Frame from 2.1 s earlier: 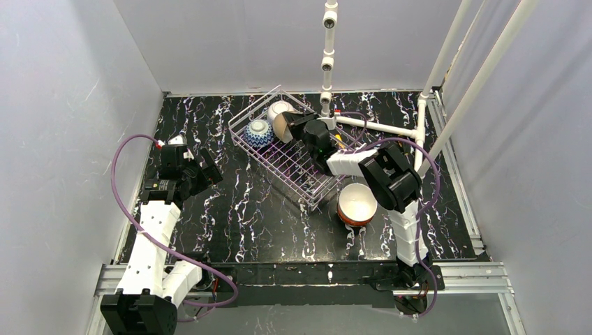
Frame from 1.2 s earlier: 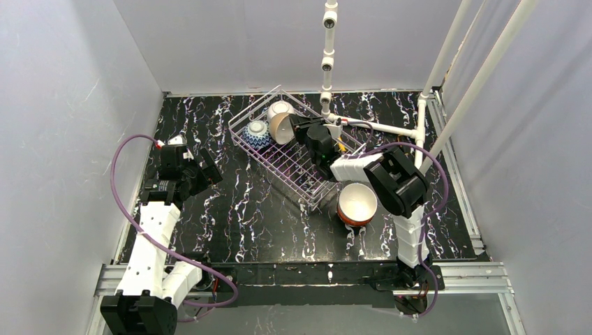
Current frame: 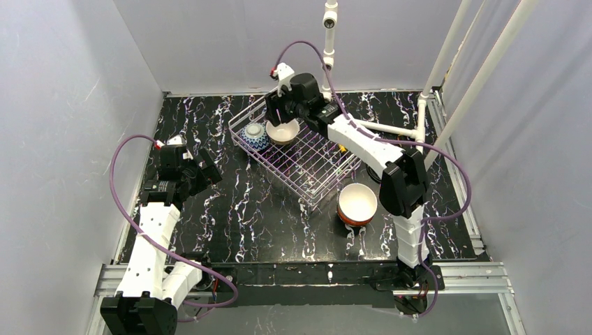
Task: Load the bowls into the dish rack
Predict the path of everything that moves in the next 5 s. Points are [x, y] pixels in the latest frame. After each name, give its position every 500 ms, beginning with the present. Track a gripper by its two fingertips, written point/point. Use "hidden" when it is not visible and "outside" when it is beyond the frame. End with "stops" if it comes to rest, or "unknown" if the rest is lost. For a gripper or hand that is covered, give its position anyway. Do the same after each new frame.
tan bowl: [282, 130] [283, 131] [282, 130] [281, 128] [279, 129] [277, 132] [280, 133] [282, 133] [284, 133] [288, 135] [295, 144]
robot's left gripper: [194, 188]/[219, 174] [194, 188]/[219, 174] [194, 188]/[219, 174] [205, 186]/[229, 173] [209, 187]/[233, 173] stops
robot's right gripper: [265, 117]/[277, 109] [269, 146]/[275, 139] [272, 140]/[272, 140] [273, 121]/[273, 121] [276, 119]/[276, 119] [280, 123]/[280, 123] [281, 122]/[281, 122] [285, 124]/[285, 124] [288, 125]/[289, 127] [292, 124]/[296, 130] [303, 128]/[308, 135]

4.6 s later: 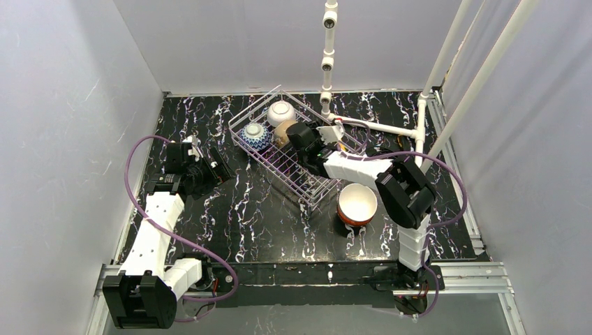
tan bowl: [289, 135] [297, 147] [302, 154] [301, 155] [288, 156] [279, 155] stops
robot's left gripper: [213, 188]/[235, 174] [213, 188]/[235, 174] [213, 188]/[235, 174] [213, 188]/[236, 174] [213, 189]/[236, 175] [213, 189]/[236, 175] [219, 186]/[241, 174] [224, 185]/[245, 173] [244, 184]/[264, 180] [239, 166]/[261, 160] [237, 153]/[260, 149]
robot's right gripper: [296, 126]/[299, 132] [305, 128]/[310, 135] [302, 122]/[320, 128] [298, 145]/[313, 146] [291, 146]/[301, 148] [281, 144]/[289, 146] [289, 135]/[304, 136] [342, 164]/[362, 165] [339, 195]/[351, 194] [336, 201]/[345, 199] [339, 199]/[340, 199]

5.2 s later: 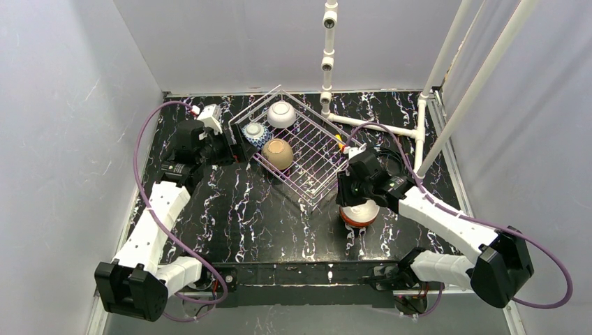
large white bowl: [360, 204] [358, 198] [352, 174] [327, 142] [310, 122] [304, 118] [298, 116] [296, 118] [298, 121] stops
robot's right gripper: [336, 201]/[342, 200] [341, 198]/[341, 198] [346, 177]/[346, 177] [305, 129]/[305, 129] [295, 112]/[295, 112] [296, 110]/[296, 110] [291, 106]/[291, 106] [292, 111]/[292, 111] [296, 114]/[296, 114] stops

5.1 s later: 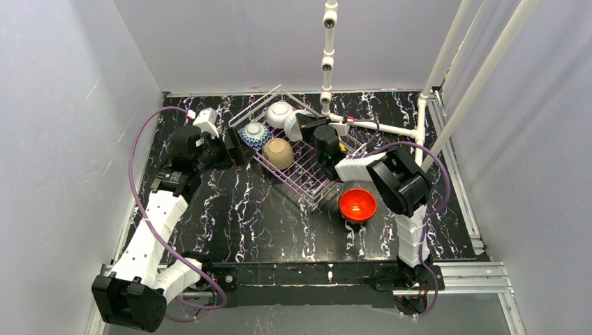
large white bowl: [299, 125] [302, 127] [307, 126] [309, 127] [311, 132] [313, 138] [314, 143] [311, 140] [308, 137] stops
robot's right gripper: [298, 115]/[298, 116] [303, 118]/[304, 119] [310, 120]/[311, 125] [313, 124]/[315, 131] [316, 133]/[320, 142] [316, 140]/[324, 152] [322, 140]/[330, 146] [319, 145]/[322, 146] [307, 138]/[310, 139] [311, 129]/[323, 130] [365, 161]/[383, 164]

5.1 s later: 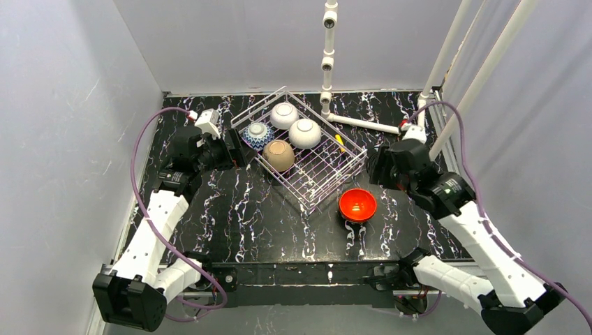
red bowl: [357, 206] [357, 206] [357, 206] [357, 206] [357, 204] [359, 202] [362, 201] [364, 205] [368, 205] [369, 203] [369, 196]
robot's left gripper: [234, 155]/[257, 152] [235, 152]/[258, 151] [238, 152]/[260, 152] [238, 153]/[260, 152] [238, 153]/[260, 152] [238, 153]/[260, 152] [239, 153]/[261, 153] [288, 174]/[308, 181] [335, 192]/[359, 204] [343, 190]/[361, 198] [352, 191]/[354, 192]
robot's right gripper: [369, 172]/[386, 175] [369, 204]/[380, 206] [375, 206]/[379, 206] [374, 205]/[378, 206] [370, 207]/[378, 208] [377, 199]/[379, 200] [380, 200]/[380, 200] [380, 210]/[380, 210] [381, 213]/[381, 213] [382, 212]/[382, 212] [382, 206]/[382, 206]

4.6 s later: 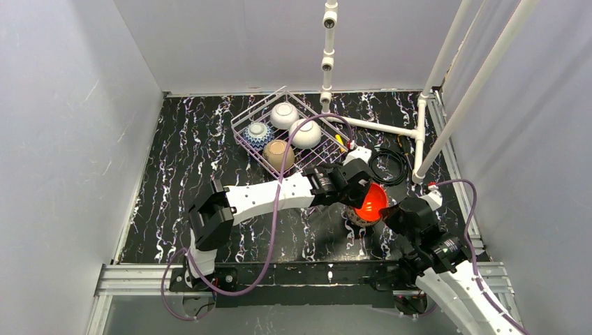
red bowl: [369, 203] [369, 194] [356, 185] [342, 176] [331, 164] [321, 149] [322, 149] [321, 150] [321, 151] [321, 152] [315, 157]
robot's left gripper: [343, 192]/[359, 198] [352, 190]/[353, 190] [347, 179]/[348, 179] [332, 168]/[334, 169] [317, 151]/[330, 160] [313, 133]/[329, 159] [322, 149]/[326, 174] [320, 163]/[320, 171] [321, 161]/[321, 170] [319, 167]/[319, 173] [318, 170]/[319, 172]
robot's right gripper: [382, 211]/[382, 211] [381, 205]/[381, 205] [369, 170]/[380, 173] [351, 159]/[359, 159] [343, 155]/[343, 155] [336, 145]/[336, 145] [333, 147]/[333, 147] [333, 147]/[333, 147] [334, 147]/[334, 147] [335, 148]/[335, 148] [328, 145]/[340, 144]

